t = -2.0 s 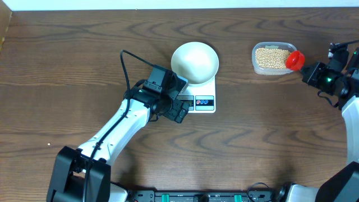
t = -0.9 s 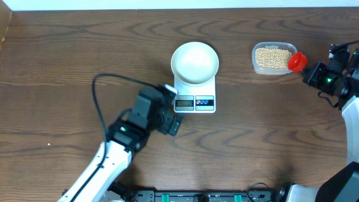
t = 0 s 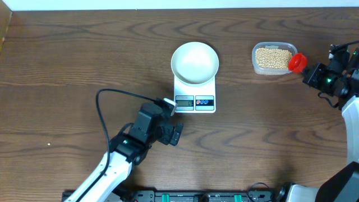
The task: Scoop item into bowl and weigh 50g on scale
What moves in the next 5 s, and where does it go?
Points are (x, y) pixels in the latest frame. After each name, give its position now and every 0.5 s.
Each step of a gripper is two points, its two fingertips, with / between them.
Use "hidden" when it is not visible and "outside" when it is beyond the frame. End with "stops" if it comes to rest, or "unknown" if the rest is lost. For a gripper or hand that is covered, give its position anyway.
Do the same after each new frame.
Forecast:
red plastic scoop: (299, 64) (299, 64) (299, 63) (299, 63) (299, 63) (299, 63) (297, 64) (299, 46) (299, 40) (295, 43) (291, 51)
robot's right gripper: (304, 70)/(304, 70) (305, 70)/(305, 70) (305, 70)/(305, 70) (305, 70)/(305, 70) (305, 70)/(305, 70) (305, 70)/(305, 70) (304, 71)/(304, 71) (308, 48)/(308, 48) (302, 48)/(302, 48) (299, 51)/(299, 51) (295, 57)/(295, 57)

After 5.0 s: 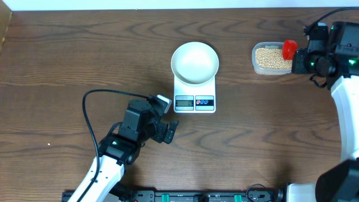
red plastic scoop: (291, 51) (288, 59) (283, 60) (279, 60) (275, 60) (278, 60) (282, 59) (291, 58) (292, 50) (274, 40) (234, 29)
robot's right gripper: (295, 57)/(295, 57) (292, 64)/(292, 64) (283, 67)/(283, 67) (274, 67)/(274, 67) (275, 67)/(275, 67) (286, 67)/(286, 67) (292, 67)/(292, 67) (304, 66)/(304, 66) (306, 60)/(306, 60) (286, 46)/(286, 46) (247, 36)/(247, 36)

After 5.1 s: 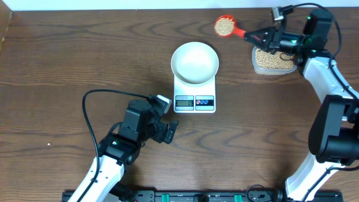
red plastic scoop: (229, 27) (211, 36) (203, 49) (199, 57) (198, 58) (198, 61) (201, 60) (200, 57) (200, 53) (210, 47) (220, 41)
robot's right gripper: (243, 36)/(243, 36) (224, 45)/(224, 45) (215, 55)/(215, 55) (210, 56)/(210, 56) (211, 61)/(211, 61) (209, 65)/(209, 65) (209, 64)/(209, 64) (210, 57)/(210, 57) (207, 61)/(207, 61) (206, 61)/(206, 61) (219, 51)/(219, 51)

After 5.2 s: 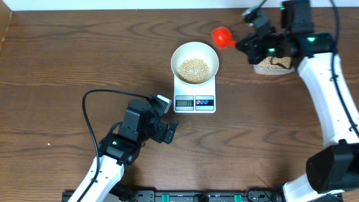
red plastic scoop: (224, 38) (266, 43) (283, 46) (284, 48) (282, 50) (277, 55) (271, 57) (268, 57) (274, 55) (277, 46) (250, 40)
robot's right gripper: (240, 46)/(240, 46) (282, 50)/(282, 50) (291, 53)/(291, 53) (290, 54)/(290, 54) (287, 58)/(287, 58) (282, 62)/(282, 62) (273, 65)/(273, 65) (268, 64)/(268, 64) (282, 63)/(282, 63) (287, 55)/(287, 55) (257, 47)/(257, 47)

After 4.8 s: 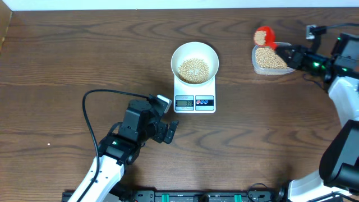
red plastic scoop: (266, 38) (225, 42) (203, 59) (199, 56) (199, 58) (199, 60) (199, 60) (198, 59) (199, 58) (198, 57) (200, 54)
robot's right gripper: (274, 49)/(274, 49) (236, 51)/(236, 51) (214, 66)/(214, 66) (209, 63)/(209, 63) (205, 67)/(205, 67) (208, 68)/(208, 68) (208, 68)/(208, 68) (209, 66)/(209, 66) (210, 64)/(210, 64) stops

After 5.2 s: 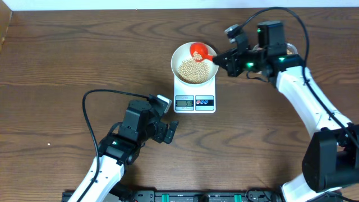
red plastic scoop: (201, 52) (250, 45) (284, 50) (278, 52) hidden (246, 24) (225, 38) (204, 52) (194, 60) (191, 64) (190, 67)
robot's right gripper: (216, 59)/(216, 59) (274, 53)/(274, 53) (292, 60)/(292, 60) (282, 63)/(282, 63) (286, 62)/(286, 62) (248, 36)/(248, 36) (213, 51)/(213, 51) (208, 57)/(208, 57) (205, 65)/(205, 65) (201, 70)/(201, 70) (197, 74)/(197, 74)

